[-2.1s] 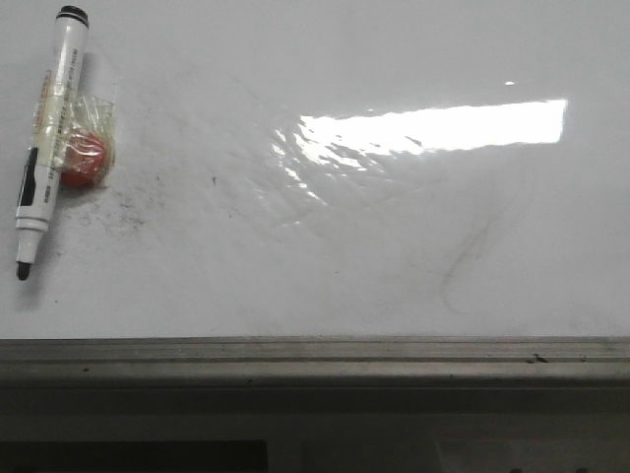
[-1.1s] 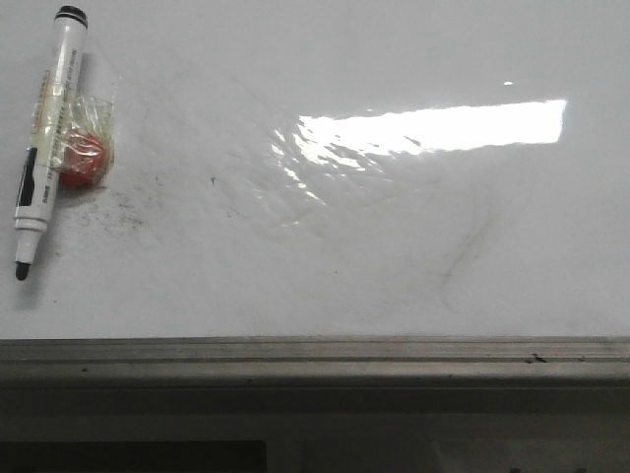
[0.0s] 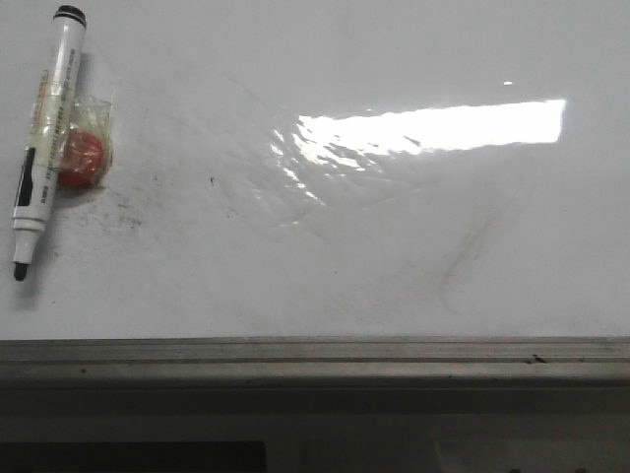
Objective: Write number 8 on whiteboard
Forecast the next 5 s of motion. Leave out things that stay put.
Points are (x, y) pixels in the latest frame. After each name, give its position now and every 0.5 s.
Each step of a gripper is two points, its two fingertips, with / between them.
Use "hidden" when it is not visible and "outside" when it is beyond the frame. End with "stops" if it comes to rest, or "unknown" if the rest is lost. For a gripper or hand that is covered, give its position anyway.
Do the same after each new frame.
white marker with taped red magnet: (57, 138) (57, 138) (57, 138) (57, 138) (57, 138) (59, 137) (104, 139) (163, 152) (200, 160) (215, 160) (247, 64)
left gripper: outside outside outside outside (1, 151)/(0, 163) (75, 193)/(57, 199) (85, 224)/(72, 210) (122, 248)/(114, 212) (144, 262)/(141, 214) (131, 267)/(120, 188) outside
right gripper: outside outside outside outside outside outside outside outside (241, 137)/(282, 129) (220, 150)/(250, 144) outside

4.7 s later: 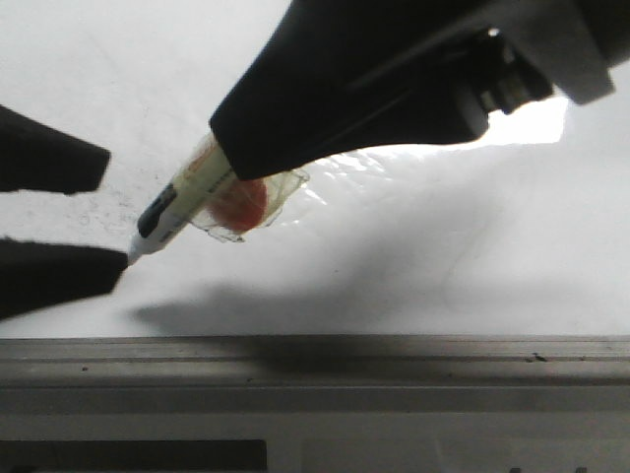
white marker with taped red magnet: (224, 161) (262, 0) (332, 13) (384, 19) (327, 13) (274, 10) (281, 51) (252, 108) (209, 116) (130, 118) (113, 123)
left gripper: (122, 270)/(105, 170) outside outside outside outside outside (138, 126)/(112, 101) (252, 200)/(224, 153) (209, 190)/(184, 169) (141, 170)/(118, 176) (101, 136)/(79, 152)
right gripper: (226, 150)/(252, 144) outside outside outside outside outside outside (249, 62)/(301, 67) (247, 75)/(316, 81) (236, 81)/(335, 89) outside

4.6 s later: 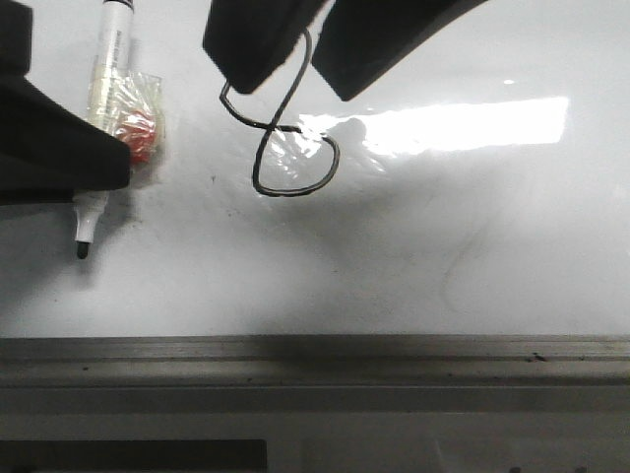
white marker with taped red magnet: (114, 118) (113, 124) (112, 130) stops
left gripper: (128, 166)/(104, 177) (94, 128)/(73, 146) (61, 91)/(41, 115) outside outside outside outside outside outside outside outside

